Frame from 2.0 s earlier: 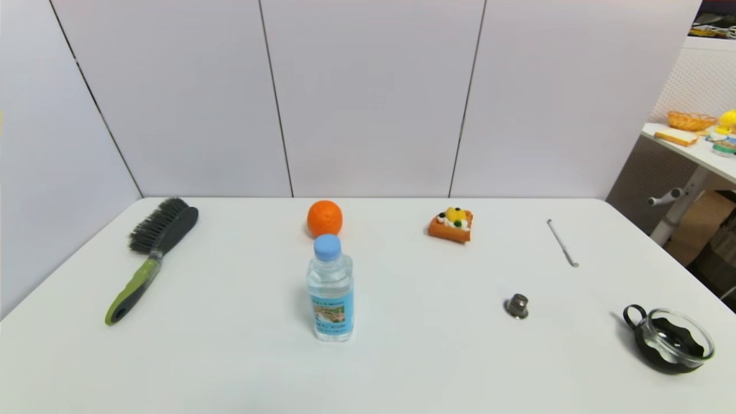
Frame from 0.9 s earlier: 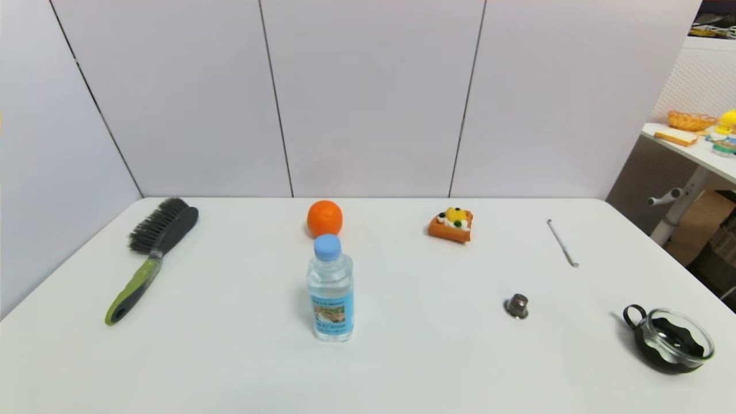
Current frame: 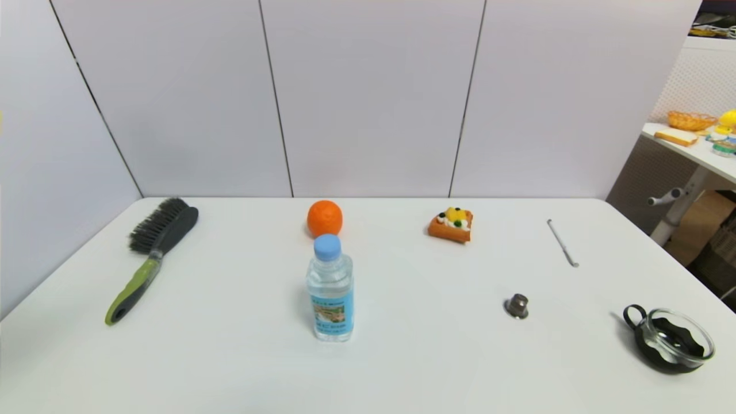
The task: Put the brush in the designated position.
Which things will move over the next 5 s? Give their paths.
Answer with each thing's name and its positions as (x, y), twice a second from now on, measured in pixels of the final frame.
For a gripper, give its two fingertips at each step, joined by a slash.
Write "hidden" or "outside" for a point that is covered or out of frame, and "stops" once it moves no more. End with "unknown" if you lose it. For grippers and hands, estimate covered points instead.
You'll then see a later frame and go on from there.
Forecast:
robot's left gripper: outside outside/(69, 206) (64, 245)/(108, 267) (124, 256)/(180, 252) (132, 262)/(187, 248) (121, 257)/(177, 247) stops

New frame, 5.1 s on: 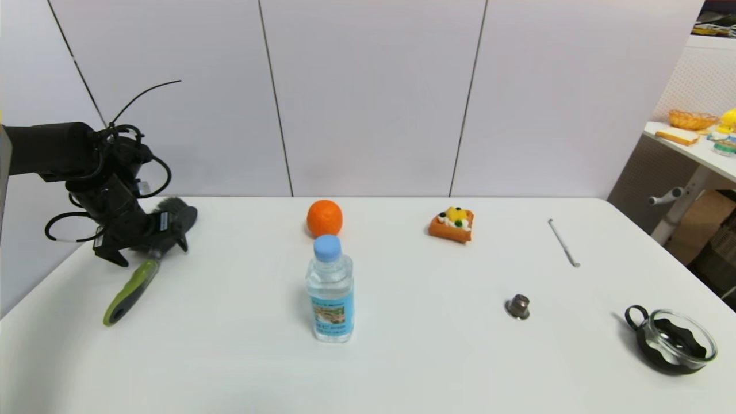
black brush with green handle: (153, 255) (153, 255) (145, 244) (120, 202) (122, 189) (158, 277) (221, 309) (247, 319) (258, 319) (265, 318) (271, 316)
robot's left gripper: (124, 261)/(180, 250) (139, 263)/(169, 257) (146, 251)/(155, 249) (117, 201)/(127, 200) (133, 180)/(145, 180) (168, 264)/(181, 264) (224, 291)/(236, 287) (256, 305)/(267, 302) (269, 311)/(279, 308) (269, 312)/(279, 310) (263, 313)/(285, 308)

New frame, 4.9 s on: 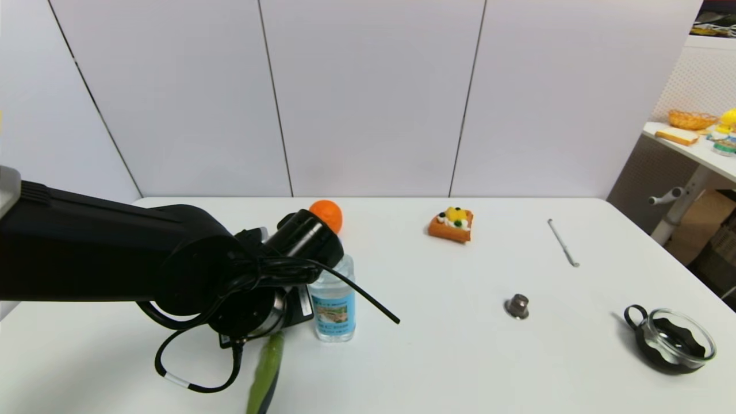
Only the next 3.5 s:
robot's left gripper: (266, 313)/(282, 309) (245, 303)/(292, 291) (143, 188)/(218, 188) (48, 122)/(133, 151) (26, 222)/(105, 258) outside/(74, 392) outside outside

